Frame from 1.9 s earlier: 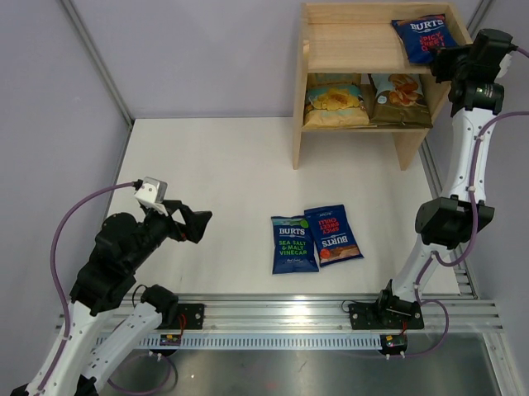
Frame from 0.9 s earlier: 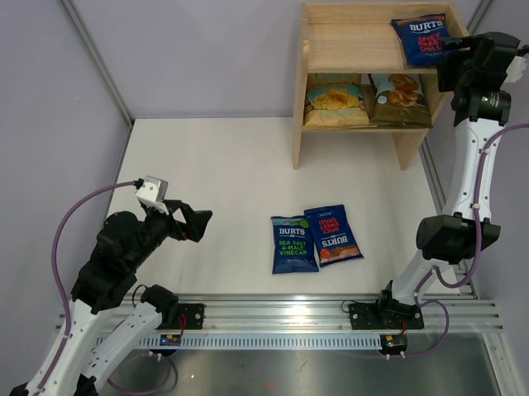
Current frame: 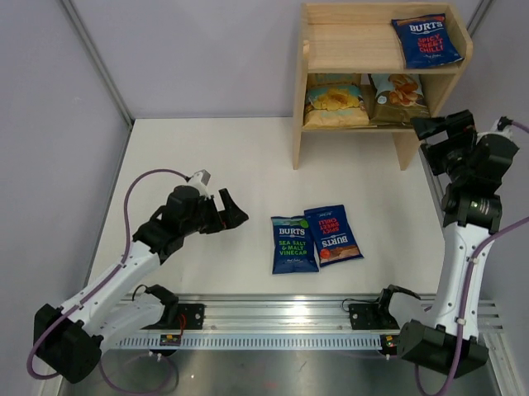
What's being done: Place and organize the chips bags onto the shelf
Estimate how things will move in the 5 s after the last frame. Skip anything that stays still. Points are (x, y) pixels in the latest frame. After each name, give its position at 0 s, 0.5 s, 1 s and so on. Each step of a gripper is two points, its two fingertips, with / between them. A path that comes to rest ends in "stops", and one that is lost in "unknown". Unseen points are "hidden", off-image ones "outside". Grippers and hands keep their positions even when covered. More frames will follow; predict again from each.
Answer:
blue Burts sea salt and malt vinegar chips bag: (293, 244) (293, 244) (293, 244) (295, 244) (282, 234) (271, 205) (266, 184) (269, 177) (275, 174) (301, 150) (367, 61)
robot's left gripper: (224, 221)/(247, 216) (249, 231)/(270, 228) (266, 245)/(285, 241) (279, 238)/(285, 237) (270, 232)/(270, 232) (259, 202)/(259, 202) (251, 182)/(251, 182) (247, 178)/(247, 178) (254, 184)/(254, 183) (224, 191)/(237, 180) (197, 196)/(223, 190)
robot's right gripper: (414, 119)/(424, 144) (363, 169)/(375, 183) (352, 184)/(362, 196) (351, 187)/(361, 198) (349, 190)/(358, 201) (315, 211)/(319, 224) (283, 205)/(288, 209) (273, 186)/(277, 188) (274, 185)/(276, 186) (298, 158)/(300, 158) (370, 67)/(373, 69)

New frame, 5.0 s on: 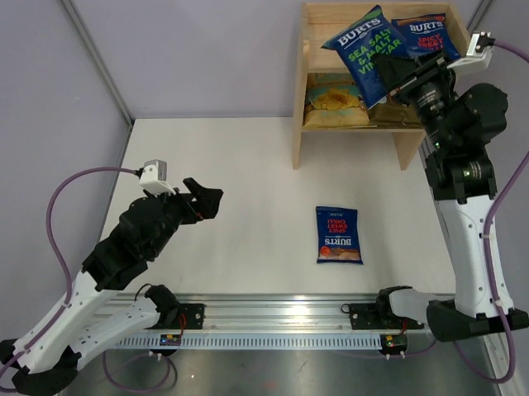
blue Burts sea salt and malt vinegar chips bag: (372, 54) (385, 33) (382, 37) (380, 41) (380, 44) stops
robot's left gripper: (193, 194)/(221, 190) (172, 200)/(204, 206) (177, 205)/(208, 213) (177, 207)/(209, 214) (176, 206)/(208, 213) (175, 207)/(207, 214) (174, 207)/(206, 214) (175, 208)/(206, 213) (219, 206)/(246, 211) (265, 215)/(288, 215) (290, 226)/(313, 224)
robot's right gripper: (376, 55)/(379, 57) (386, 26)/(388, 31) (388, 32)/(390, 38) (379, 43)/(381, 51) (384, 47)/(385, 52) (383, 39)/(385, 51) (386, 34)/(389, 63) (378, 60)/(384, 90) (404, 91)/(421, 116) (385, 161)/(408, 175) (363, 197)/(384, 207)

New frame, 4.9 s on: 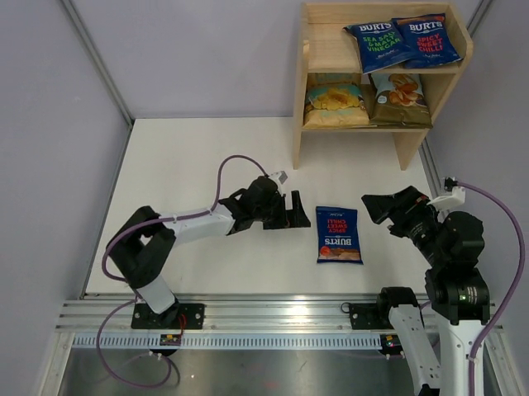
blue Burts spicy sweet chilli chips bag: (338, 235) (338, 235) (338, 235) (339, 236) (314, 236) (285, 211) (269, 190) (267, 186) (271, 183) (270, 182) (267, 186)
robot's left gripper: (287, 225)/(310, 223) (302, 226)/(324, 225) (317, 220)/(333, 220) (324, 221)/(325, 221) (299, 223)/(299, 223) (280, 190)/(280, 190) (258, 174)/(258, 174) (255, 171)/(255, 171) (235, 168)/(255, 174) (252, 185)/(265, 199) (263, 193)/(265, 195)
robot's right gripper: (365, 196)/(385, 206) (358, 198)/(376, 208) (355, 201)/(372, 210) (355, 202)/(372, 210) (347, 204)/(361, 212) (325, 197)/(327, 208) (292, 199)/(296, 196) (267, 201)/(264, 191) (268, 196)/(267, 193) (270, 198)/(269, 194) (274, 209)/(273, 204)

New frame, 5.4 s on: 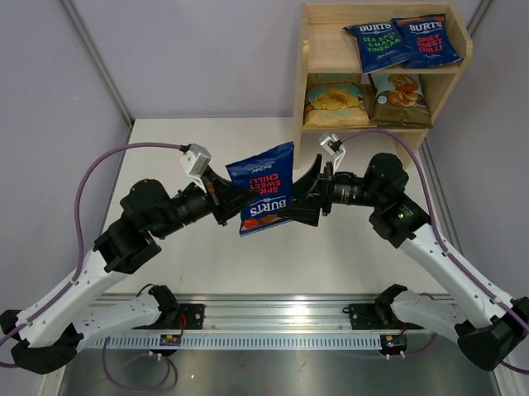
blue Burts spicy sweet chilli chips bag: (265, 188) (253, 163) (251, 150) (250, 148) (252, 148) (253, 153) (320, 99) (354, 34) (343, 15) (333, 28) (335, 31)
robot's left gripper: (258, 190)/(259, 191) (244, 167)/(244, 167) (246, 154)/(246, 154) (243, 153)/(243, 153) (247, 153)/(247, 153) (240, 163)/(242, 156) (198, 176)/(214, 166) (177, 192)/(205, 189) (159, 207)/(190, 207) (162, 211)/(193, 212) (163, 211)/(193, 213)
robot's right gripper: (278, 212)/(282, 194) (282, 209)/(284, 196) (281, 182)/(278, 174) (280, 166)/(279, 161) (270, 167)/(270, 165) (269, 171)/(270, 171) (329, 121)/(331, 125) (360, 50)/(363, 57) (343, 28)/(346, 35) (332, 37)/(336, 43) (328, 34)/(338, 51)

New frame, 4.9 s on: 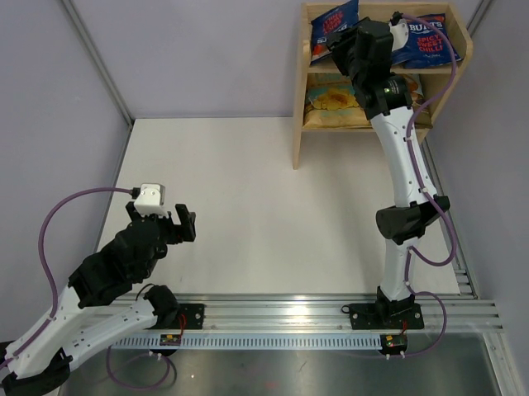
robot's left gripper: (163, 211)/(193, 213) (164, 211)/(193, 213) (164, 211)/(193, 213) (163, 212)/(193, 213) (162, 212)/(191, 213) (161, 212)/(191, 213) (141, 211)/(175, 204) (135, 210)/(169, 202) (140, 211)/(174, 205) (146, 211)/(179, 207) (150, 211)/(183, 209)
robot's right gripper: (329, 36)/(337, 49) (337, 37)/(347, 52) (334, 47)/(343, 61) (336, 47)/(340, 55) (328, 56)/(329, 59) (326, 44)/(333, 63) (358, 55)/(373, 81) (377, 123)/(409, 132) (386, 172)/(420, 179) (379, 201)/(412, 207) (381, 204)/(415, 209)

